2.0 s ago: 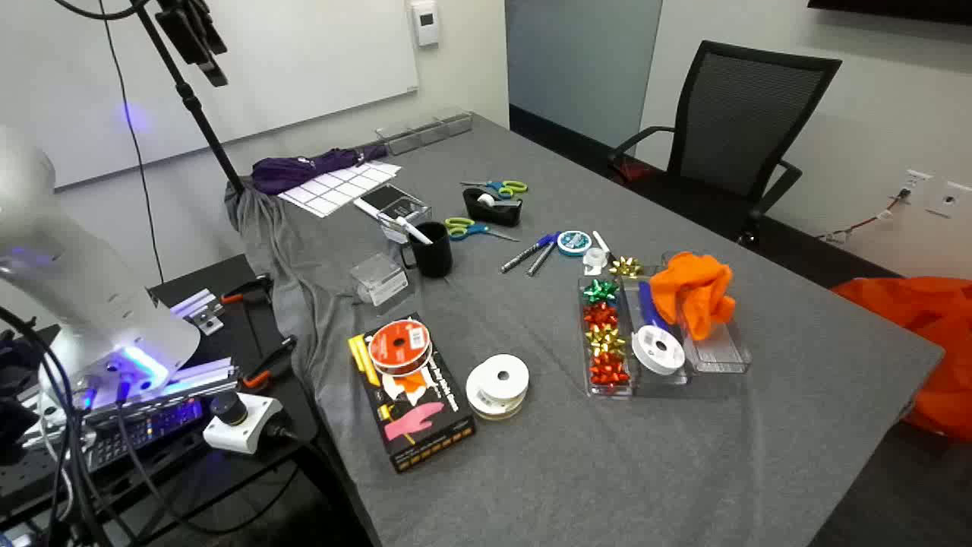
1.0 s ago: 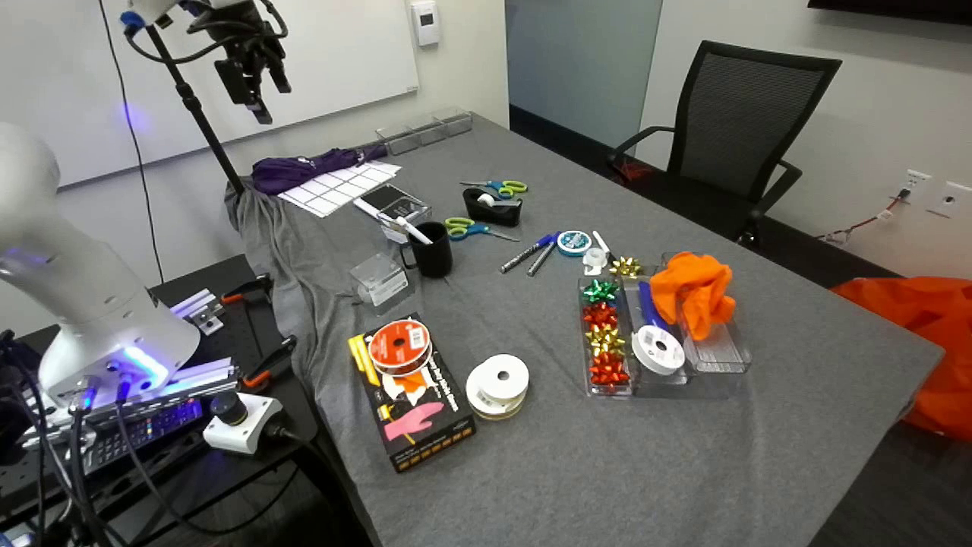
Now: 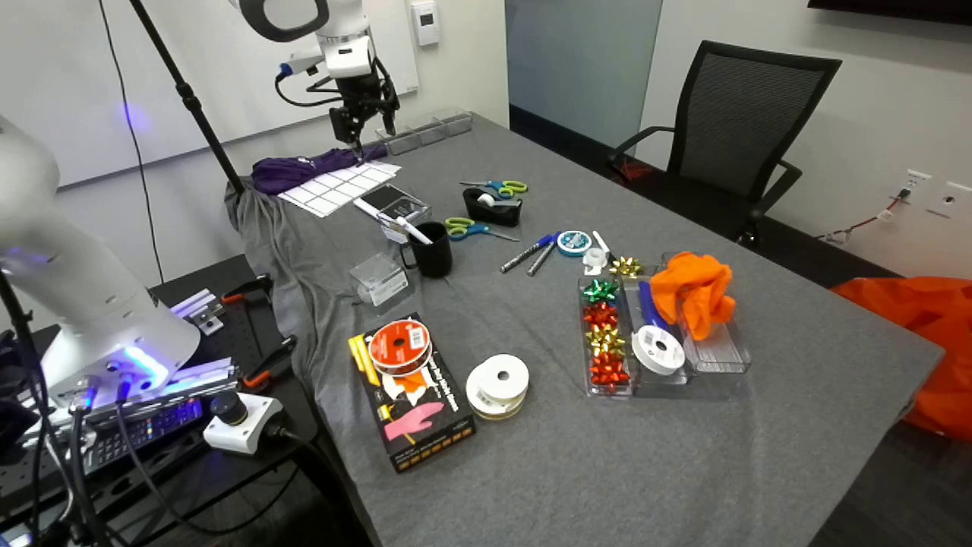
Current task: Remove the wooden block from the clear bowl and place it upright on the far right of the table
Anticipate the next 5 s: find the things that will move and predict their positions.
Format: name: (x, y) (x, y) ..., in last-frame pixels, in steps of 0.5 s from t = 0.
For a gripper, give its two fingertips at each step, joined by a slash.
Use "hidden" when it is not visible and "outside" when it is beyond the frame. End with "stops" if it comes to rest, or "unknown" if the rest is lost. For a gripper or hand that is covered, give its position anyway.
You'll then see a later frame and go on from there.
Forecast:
gripper: (363, 154)/(390, 133) (370, 172)/(396, 154) (371, 172)/(397, 154) (373, 190)/(401, 176) (387, 199)/(412, 188) (391, 211)/(415, 202) (395, 221)/(412, 215) (396, 223)/(413, 217) (400, 230)/(415, 224) stops

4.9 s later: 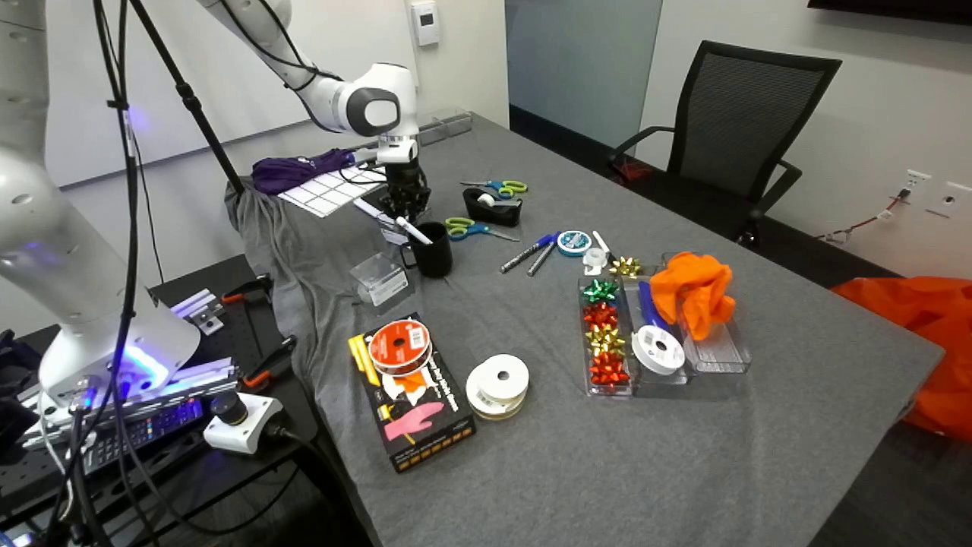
wooden block: (406, 226) (403, 209) (393, 193) (383, 185) (407, 181) (436, 184) (467, 191) (467, 195) (467, 205) (478, 244) (487, 273)
gripper: (405, 233)/(413, 230) (406, 208)/(414, 205) (395, 192)/(402, 188) (383, 185)/(390, 181) (406, 177)/(413, 170) (440, 184)/(444, 178) (476, 183)/(477, 177) (479, 184)/(480, 178) (475, 199)/(473, 192) (492, 239)/(489, 232) (498, 273)/(495, 265)

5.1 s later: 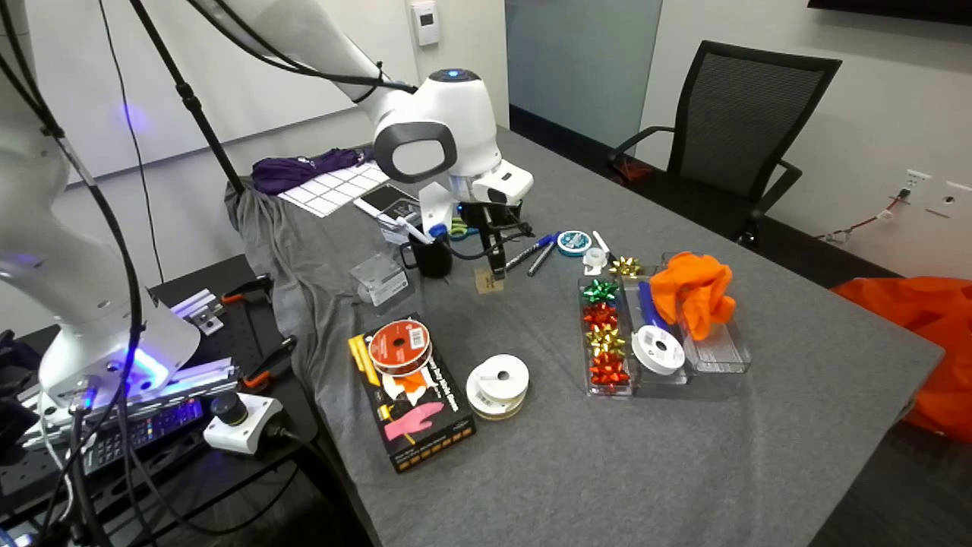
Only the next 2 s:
wooden block: (489, 280) (497, 290) (502, 298) stops
gripper: (500, 277)/(498, 269) (507, 288)/(504, 281) (515, 296)/(512, 289) (519, 306)/(512, 290) (522, 307)/(510, 280)

